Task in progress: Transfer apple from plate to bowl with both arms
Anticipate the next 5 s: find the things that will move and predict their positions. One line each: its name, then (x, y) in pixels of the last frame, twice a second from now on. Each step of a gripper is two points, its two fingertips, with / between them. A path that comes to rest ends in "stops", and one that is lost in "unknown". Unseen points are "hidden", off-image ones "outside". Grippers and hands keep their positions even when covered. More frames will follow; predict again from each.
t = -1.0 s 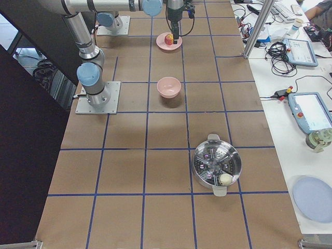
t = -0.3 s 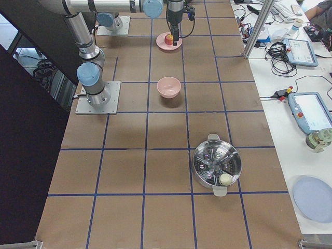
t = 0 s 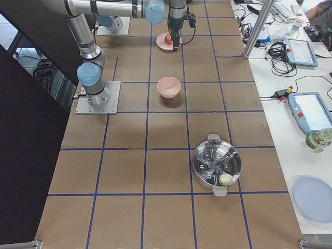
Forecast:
red-yellow apple: (169, 39) (169, 39) (169, 39) (169, 39) hidden hidden hidden hidden (169, 42) (168, 48) (167, 58)
pink bowl: (169, 87) (169, 87) (169, 87) (169, 86) (168, 79) (168, 70) (168, 61) (167, 63) stops
left gripper: outside (174, 14)/(174, 11) (172, 25)/(172, 22) (170, 37)/(170, 34) (170, 39)/(170, 36) (170, 35)/(170, 32) (171, 33)/(171, 30) (170, 38)/(170, 34) (170, 43)/(170, 39) (169, 50)/(169, 46) (167, 59)/(167, 55)
right gripper: (175, 51)/(175, 48) (176, 79)/(177, 76) (174, 88)/(176, 85) (172, 95)/(173, 91) (171, 90)/(172, 87) (170, 79)/(171, 76) (170, 70)/(171, 67) (176, 68)/(176, 64) (181, 66)/(181, 62) (183, 68)/(182, 64) (181, 73)/(181, 69)

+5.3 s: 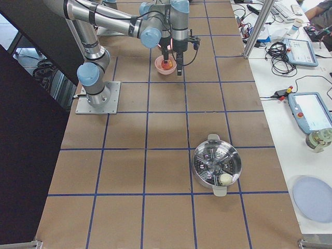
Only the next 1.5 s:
right gripper: (179, 76)/(179, 72) (180, 64)/(179, 60) (180, 52)/(179, 49) (181, 43)/(179, 39)

